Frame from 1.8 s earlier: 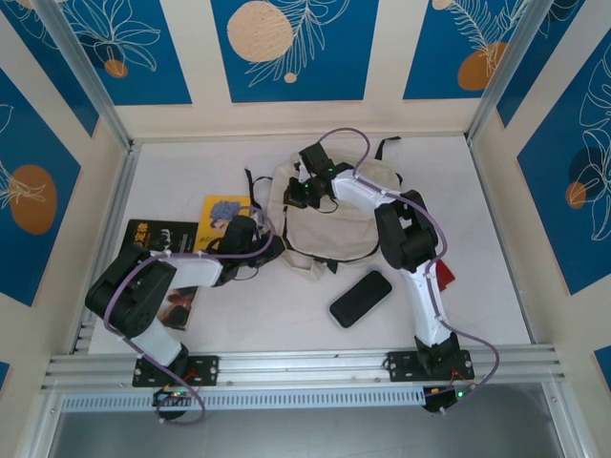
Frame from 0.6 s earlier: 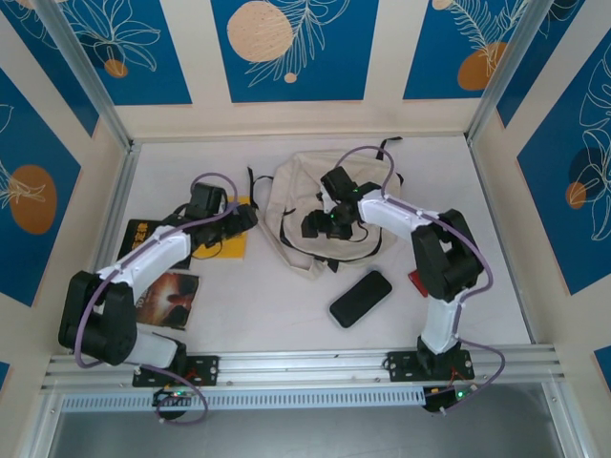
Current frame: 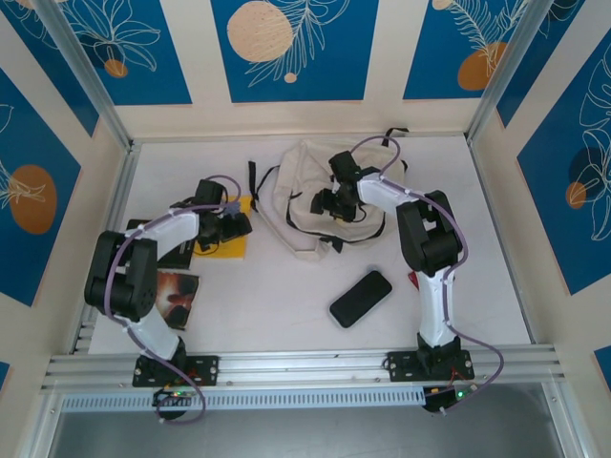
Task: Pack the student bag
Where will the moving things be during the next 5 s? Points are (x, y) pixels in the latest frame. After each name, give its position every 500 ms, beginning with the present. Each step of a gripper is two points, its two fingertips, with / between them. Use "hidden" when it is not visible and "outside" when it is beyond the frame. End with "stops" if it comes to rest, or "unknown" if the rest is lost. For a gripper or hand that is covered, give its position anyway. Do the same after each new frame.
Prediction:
beige backpack: (335, 196) (344, 184) stops
yellow book: (222, 226) (233, 229) (243, 240) (244, 240) (245, 239) (247, 237) (245, 232) (248, 217) (257, 196) (290, 177) (298, 158)
robot's left gripper: (217, 242)/(245, 231) (234, 248)/(259, 241) (230, 257)/(256, 247) (218, 272)/(237, 260) (220, 273)/(237, 259) (229, 268)/(241, 256) (242, 248)/(249, 239) (235, 252)/(238, 250) (253, 224)/(255, 222) (281, 204)/(283, 202) (286, 188)/(287, 186)
robot's right gripper: (317, 212)/(336, 217) (332, 195)/(351, 202) (292, 214)/(311, 217) (269, 246)/(279, 246) (267, 251)/(273, 251) (269, 249)/(275, 250) (267, 246)/(273, 247) (271, 243)/(285, 246) (318, 197)/(337, 207) (308, 182)/(321, 198) (311, 163)/(313, 177)

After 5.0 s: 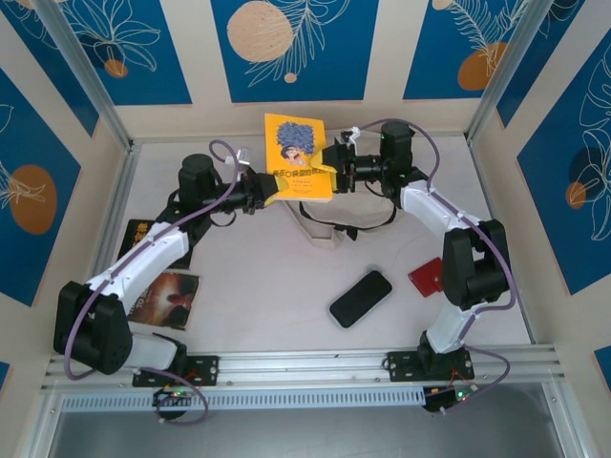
beige backpack: (345, 184) (345, 184) (345, 184) (345, 184) (345, 184) (345, 184) (345, 184) (343, 184) (336, 186) (325, 191) (323, 194)
yellow book: (298, 158) (291, 170) (277, 180) (266, 197) (244, 210) (247, 208) (250, 209) (251, 209) (258, 209) (276, 211) (297, 209)
robot's left gripper: (286, 188)/(287, 186) (273, 192)/(279, 181) (275, 200)/(278, 192) (263, 212)/(264, 209) (240, 225)/(243, 222) (242, 224)/(244, 222) (244, 224)/(246, 222) (245, 225)/(248, 222) (248, 224)/(251, 222) (266, 229)/(268, 227) (288, 226)/(290, 224)
robot's right gripper: (311, 164)/(313, 177) (308, 176)/(308, 179) (292, 181)/(293, 184) (301, 190)/(315, 206) (328, 213)/(352, 217) (325, 223)/(343, 221) (330, 224)/(340, 221) (335, 218)/(335, 218) (317, 185)/(318, 185) (301, 172)/(301, 172) (296, 166)/(296, 166)

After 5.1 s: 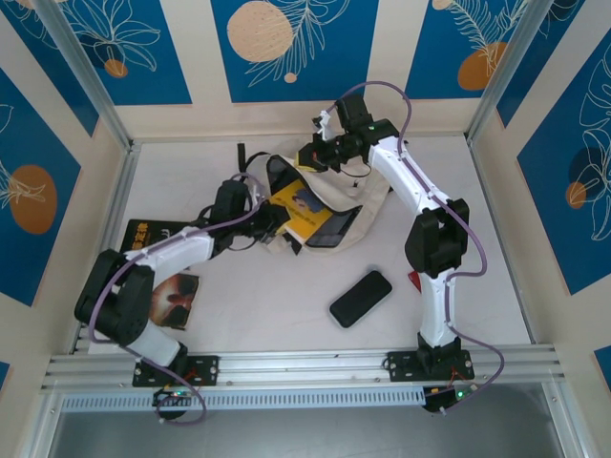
yellow book: (300, 209) (309, 197) hidden hidden (316, 188) hidden hidden hidden hidden hidden hidden
brown Three Days to See book: (155, 297) (155, 297) (155, 297) (155, 297) (155, 297) (155, 297) (155, 297) (168, 293) (202, 283) (232, 276) (234, 275)
black book with yellow lettering: (158, 243) (158, 243) (158, 243) (158, 243) (158, 243) (158, 243) (158, 243) (160, 241) (163, 235) stops
robot's left gripper: (291, 221)/(293, 219) (311, 202)/(312, 200) (321, 188)/(323, 186) (308, 206)/(317, 192) (289, 216)/(299, 200) (194, 229)/(219, 207) (165, 276)/(193, 256) (180, 282)/(203, 270) (233, 268)/(253, 262) (233, 253)/(261, 242) (185, 289)/(208, 272)
robot's right gripper: (295, 165)/(296, 165) (294, 164)/(295, 164) (299, 159)/(299, 160) (303, 162)/(303, 162) (304, 163)/(305, 163) (300, 203)/(300, 203) (299, 210)/(300, 210) (301, 210)/(301, 210) (318, 213)/(318, 214) (324, 201)/(340, 206) (254, 234)/(269, 230)

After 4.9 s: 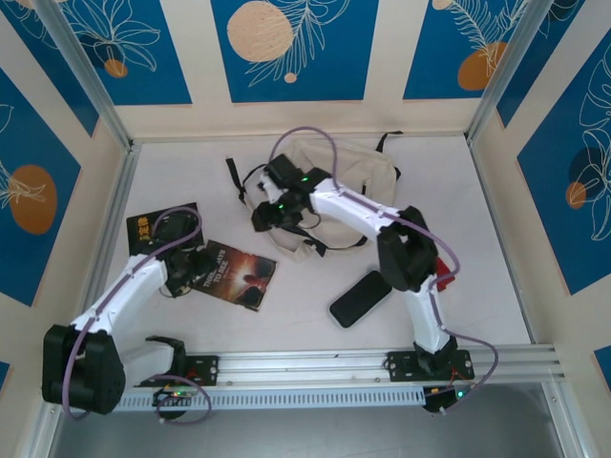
brown Three Days to See book: (234, 275) (235, 276) (236, 276) (246, 275) (246, 274) (246, 274) (250, 270) (255, 260) (265, 233) (276, 206) (285, 182)
robot's left gripper: (185, 285)/(209, 268) (200, 296)/(218, 280) (207, 295)/(220, 283) (216, 278)/(221, 274) (215, 275)/(226, 268) (221, 289)/(233, 280) (230, 287)/(239, 279) (242, 265)/(248, 259) (239, 244)/(241, 243) (258, 200)/(260, 199) (270, 186)/(271, 184)
robot's right gripper: (260, 227)/(275, 223) (250, 251)/(262, 248) (254, 259)/(262, 256) (272, 276)/(275, 276) (263, 258)/(273, 256) (269, 258)/(271, 258) (273, 257)/(273, 257) (275, 255)/(275, 255) (270, 242)/(282, 244) (292, 183)/(305, 196) (294, 181)/(297, 191)

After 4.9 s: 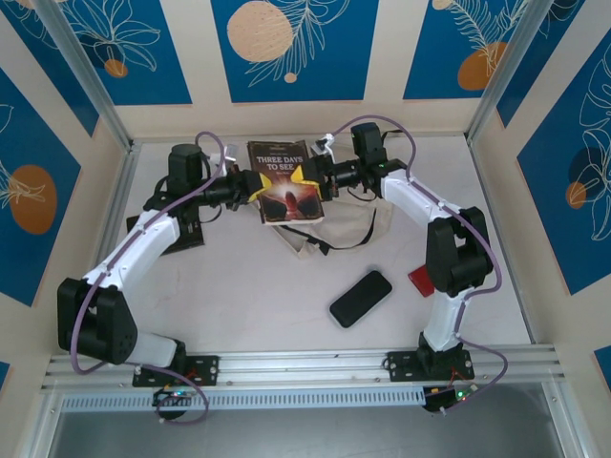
beige backpack: (330, 195) (330, 195) (330, 195) (330, 195) (330, 195) (330, 195) (330, 195) (330, 195) (329, 195) (322, 198) (311, 205)
brown Three Days to See book: (284, 182) (285, 183) (279, 165) (280, 166) (278, 170) (251, 197) (232, 203) (230, 210) (229, 216) (232, 217) (246, 217)
robot's left gripper: (270, 186)/(271, 185) (267, 192)/(270, 186) (268, 210)/(279, 189) (267, 197)/(271, 182) (265, 191)/(266, 188) (244, 210)/(245, 209) (220, 211)/(221, 211) (220, 221)/(220, 220) (219, 222)/(220, 221) (213, 223)/(213, 223) (226, 227)/(226, 227)
robot's right gripper: (292, 180)/(297, 192) (300, 185)/(301, 187) (292, 168)/(293, 170) (292, 169)/(292, 172) (290, 174)/(291, 177) (306, 195)/(321, 209) (302, 225)/(320, 231) (301, 230)/(317, 231) (311, 228)/(316, 228) (306, 196)/(306, 196) (276, 172)/(277, 172)

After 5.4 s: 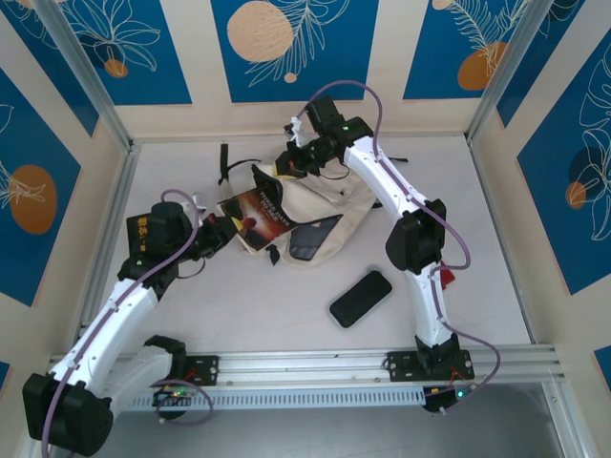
brown Three Days to See book: (257, 219) (256, 214) (262, 214) (264, 226) (275, 215) (286, 203) (294, 194) (297, 193) (300, 191) hidden hidden
robot's left gripper: (238, 225)/(239, 225) (234, 214)/(235, 214) (247, 221)/(248, 221) (238, 236)/(239, 235) (247, 215)/(247, 214) (275, 215)/(275, 215) (295, 201)/(295, 200) (288, 212)/(299, 198) (267, 217)/(284, 197) (189, 234)/(213, 212) (177, 247)/(202, 227)
robot's right gripper: (274, 175)/(275, 175) (277, 172)/(277, 173) (277, 168)/(278, 169) (278, 166)/(279, 166) (277, 165)/(277, 166) (277, 164)/(278, 164) (280, 164)/(281, 164) (287, 162)/(287, 162) (289, 167)/(289, 168) (285, 204)/(285, 205) (297, 219)/(299, 220)

